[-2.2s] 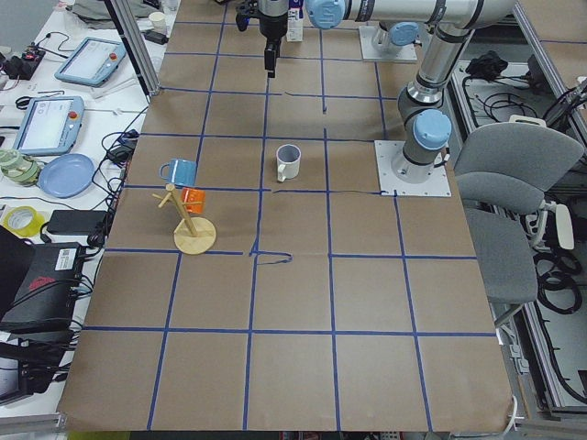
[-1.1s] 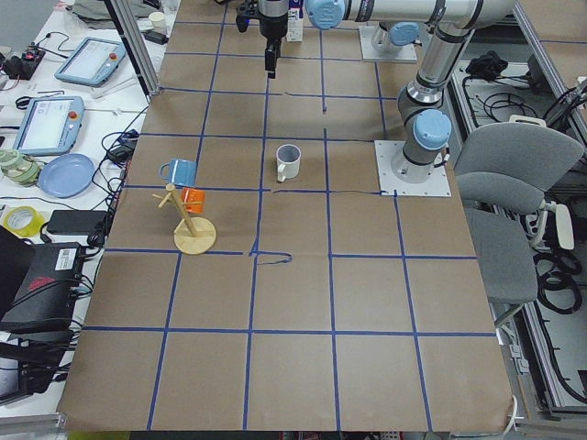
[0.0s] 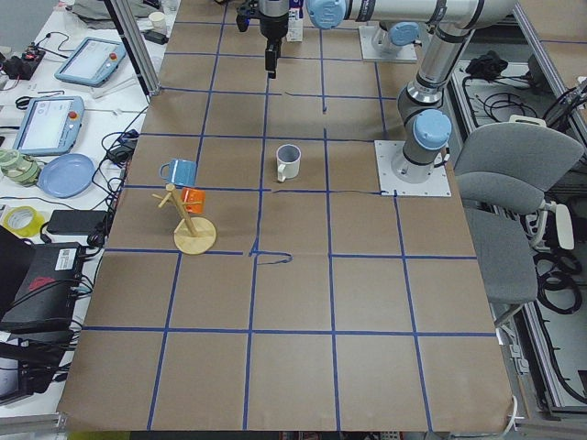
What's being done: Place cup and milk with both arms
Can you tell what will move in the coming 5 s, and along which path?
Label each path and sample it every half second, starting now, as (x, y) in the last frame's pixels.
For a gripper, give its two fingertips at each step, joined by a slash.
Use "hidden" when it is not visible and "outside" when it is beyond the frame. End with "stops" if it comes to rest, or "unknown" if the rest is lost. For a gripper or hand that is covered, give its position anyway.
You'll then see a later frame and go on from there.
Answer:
white mug: (288, 162) (288, 162) (288, 162) (288, 162) (288, 162) (288, 162) (288, 162) (288, 162) (284, 159) (266, 143) (249, 126)
robot's left gripper: (273, 79)/(277, 59) (274, 80)/(277, 60) (275, 92)/(277, 73) (289, 128)/(284, 109) (294, 150)/(286, 131) (299, 164)/(289, 147) (302, 171)/(290, 154) (300, 175)/(289, 158) (295, 171)/(292, 167) (279, 158)/(278, 157) (259, 129)/(258, 129)

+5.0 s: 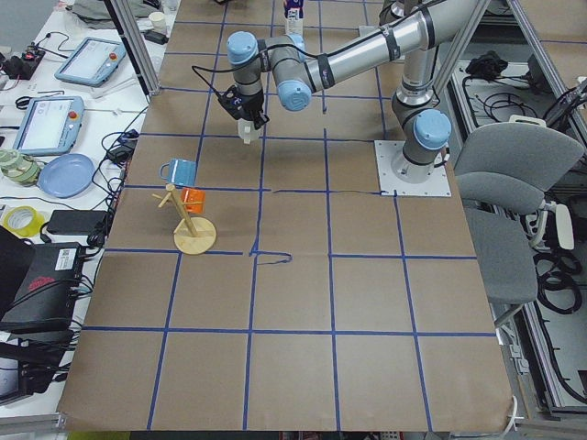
white mug: (249, 126) (250, 111) (251, 96) (253, 85) (255, 85) stops
robot's left gripper: (259, 129)/(258, 129) (253, 105)/(252, 104) (259, 91)/(258, 91) (262, 84)/(261, 83) (266, 84)/(265, 83) (270, 84)/(260, 77) (262, 83)/(248, 68) (248, 77)/(242, 59) (253, 92)/(250, 74) (267, 94)/(263, 75) (272, 92)/(268, 73)
robot's right gripper: outside outside outside outside outside outside outside outside outside (295, 6)/outside (293, 2)/outside

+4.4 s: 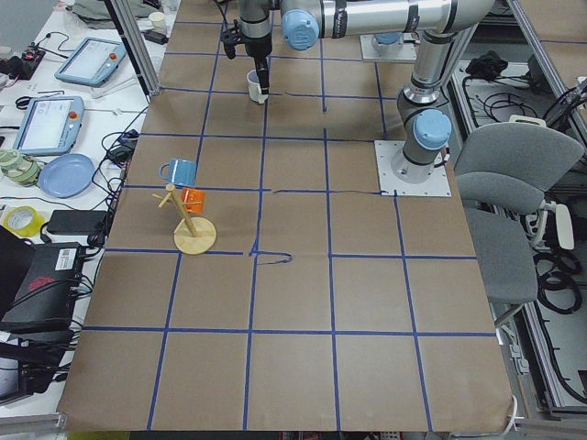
blue and white milk carton: hidden (288, 16) (278, 26) (261, 43) (252, 55) (254, 58) stops
robot's right gripper: (295, 6)/outside (293, 3)/outside (283, 2)/outside (257, 22)/(257, 19) (256, 45)/(256, 41) (260, 51)/(260, 47) (257, 36)/(258, 25) (267, 2)/outside outside stops

